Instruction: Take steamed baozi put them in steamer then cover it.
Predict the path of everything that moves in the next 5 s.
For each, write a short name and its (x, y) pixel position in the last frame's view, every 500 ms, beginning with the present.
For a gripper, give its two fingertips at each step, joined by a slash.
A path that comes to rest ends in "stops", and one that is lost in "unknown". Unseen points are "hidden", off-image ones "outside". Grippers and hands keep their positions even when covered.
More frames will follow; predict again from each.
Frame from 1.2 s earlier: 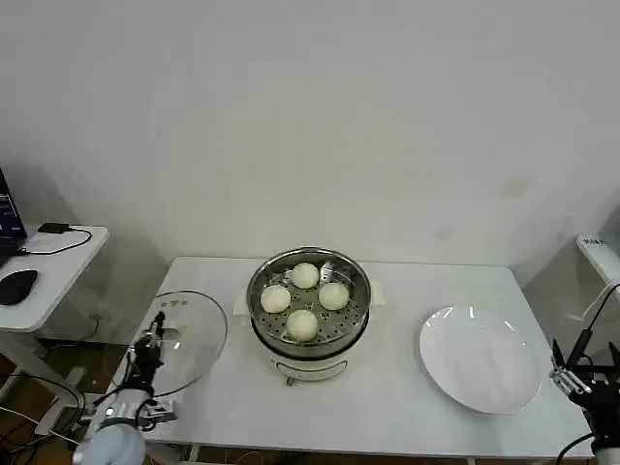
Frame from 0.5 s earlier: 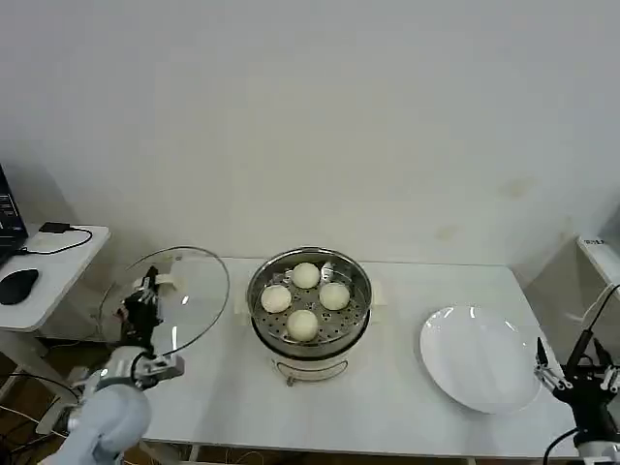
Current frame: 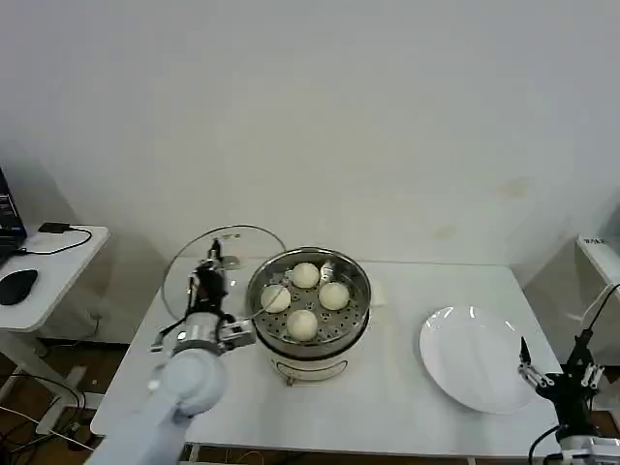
round glass lid: (225, 276) (259, 282) (294, 287) (309, 293) stops
robot's left gripper: (220, 244)/(220, 244) (285, 244)/(285, 244) (308, 255)/(308, 255) (315, 259)/(315, 259) (316, 262)/(316, 262) (317, 250)/(318, 275) (314, 251)/(316, 276) (304, 256)/(306, 282) (291, 260)/(302, 287) (208, 284)/(248, 301) (146, 381)/(189, 381)
robot's right gripper: (528, 332)/(575, 332) (515, 331)/(560, 330) (507, 332)/(552, 331) (503, 333)/(547, 332) (501, 334)/(545, 332) (500, 334)/(544, 333) (496, 334)/(540, 332) (493, 336)/(536, 334) (491, 338)/(533, 336) (478, 351)/(519, 348) (454, 368)/(492, 362)

